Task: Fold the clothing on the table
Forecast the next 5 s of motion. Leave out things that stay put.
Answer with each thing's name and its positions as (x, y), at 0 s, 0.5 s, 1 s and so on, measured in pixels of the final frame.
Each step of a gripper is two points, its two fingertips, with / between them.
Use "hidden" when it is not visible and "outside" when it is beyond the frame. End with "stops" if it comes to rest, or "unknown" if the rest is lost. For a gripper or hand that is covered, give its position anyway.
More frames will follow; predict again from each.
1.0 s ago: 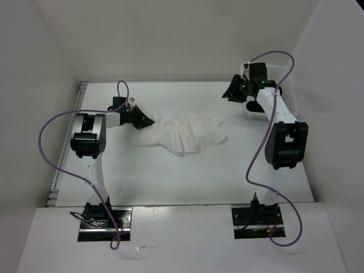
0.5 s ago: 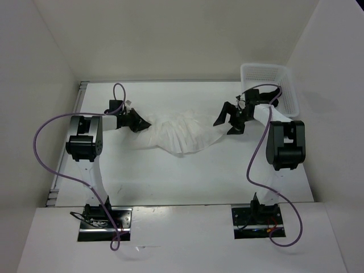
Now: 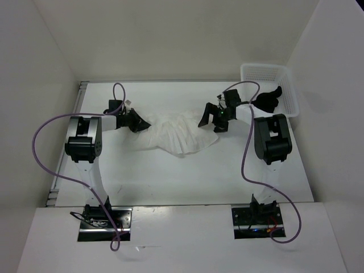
white pleated skirt: (174, 133) (170, 134) (179, 138) (188, 141) (192, 142) (194, 141) (193, 141) (190, 140) stops
robot's left gripper: (151, 126)/(151, 126) (151, 126)/(151, 126) (153, 128)/(153, 128) (179, 134)/(179, 134) (181, 106)/(181, 106) (191, 128)/(191, 128) (193, 138)/(193, 138) (195, 144)/(195, 144) (195, 143)/(195, 143) (194, 131)/(194, 131) (190, 128)/(190, 128)
robot's right gripper: (199, 126)/(212, 131) (187, 125)/(194, 128) (193, 133)/(193, 133) (213, 139)/(213, 139) (216, 134)/(216, 134) (216, 131)/(216, 131) (215, 131)/(215, 131) (199, 127)/(199, 127) (199, 125)/(199, 125) (201, 125)/(201, 125) (202, 127)/(202, 127)

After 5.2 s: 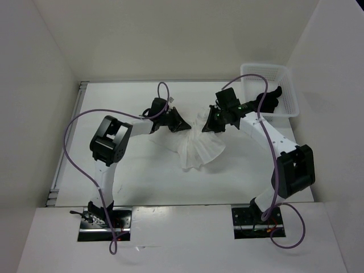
white pleated skirt: (191, 140) (191, 140) (188, 136) (179, 135) (171, 134) (165, 135) (162, 132) stops
robot's left gripper: (191, 127)/(191, 127) (191, 124)/(191, 124) (153, 90)/(153, 90) (144, 101)/(144, 101) (136, 106)/(136, 106) (131, 108)/(131, 108) (133, 108)/(133, 108) (161, 119)/(161, 119) (153, 127)/(153, 127) (147, 134)/(147, 134) (132, 107)/(134, 106)
robot's right gripper: (203, 131)/(203, 131) (203, 129)/(203, 129) (200, 121)/(200, 121) (189, 122)/(189, 122) (177, 122)/(177, 122) (147, 122)/(163, 122) (154, 105)/(154, 105) (175, 87)/(175, 87) (204, 112)/(204, 112) (208, 140)/(208, 140) (220, 123)/(230, 128)

